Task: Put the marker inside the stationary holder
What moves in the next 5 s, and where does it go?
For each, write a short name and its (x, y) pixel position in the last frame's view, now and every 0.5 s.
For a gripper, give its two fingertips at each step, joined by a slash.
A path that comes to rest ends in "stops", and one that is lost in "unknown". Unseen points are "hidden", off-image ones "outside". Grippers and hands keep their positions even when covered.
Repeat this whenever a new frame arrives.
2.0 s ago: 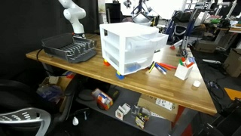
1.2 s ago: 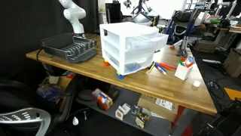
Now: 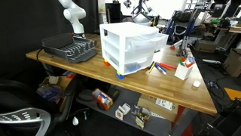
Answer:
gripper: (227, 16)/(215, 17) (211, 31)/(200, 36) (210, 32)/(199, 37) (201, 38)/(190, 44) (181, 54)/(172, 58) (180, 56)/(170, 58) (184, 61)/(174, 63) (183, 65)/(173, 67) (179, 64)/(169, 67) (176, 67)/(167, 71) (172, 66)/(162, 70)

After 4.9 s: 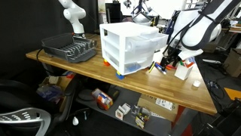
white marker with blue cap: (160, 69) (160, 69) (160, 69) (160, 69) (159, 69) (158, 69) (159, 69) (163, 65) (170, 55) (187, 45) (201, 41)
gripper: (173, 66)/(163, 70) (169, 67)/(160, 70) (165, 66)/(156, 69) (164, 71)/(156, 74) (164, 72)/(157, 74) (162, 72)/(159, 73) (162, 72)/(160, 72) (167, 67)/(165, 67) (173, 58)/(171, 59) (190, 45)/(188, 46) (211, 40)/(208, 41)

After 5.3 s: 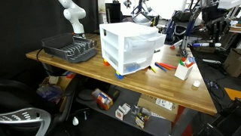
white marker with blue cap: (207, 45) (203, 57) (197, 62) (196, 61) (197, 60) (199, 56) (196, 58) (194, 59) (192, 62) (191, 63) (187, 65)
gripper: (215, 45)/(212, 46) (211, 57)/(208, 58) (203, 62)/(200, 62) (202, 61)/(199, 61) (205, 60)/(202, 61) (205, 55)/(202, 55) (202, 57)/(199, 57) (200, 57)/(197, 58) (196, 61)/(193, 61) (196, 62)/(193, 62) (198, 59)/(187, 59)

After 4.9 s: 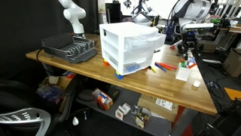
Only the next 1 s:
gripper: (197, 60)/(187, 60) (201, 53)/(185, 52) (201, 52)/(185, 51)

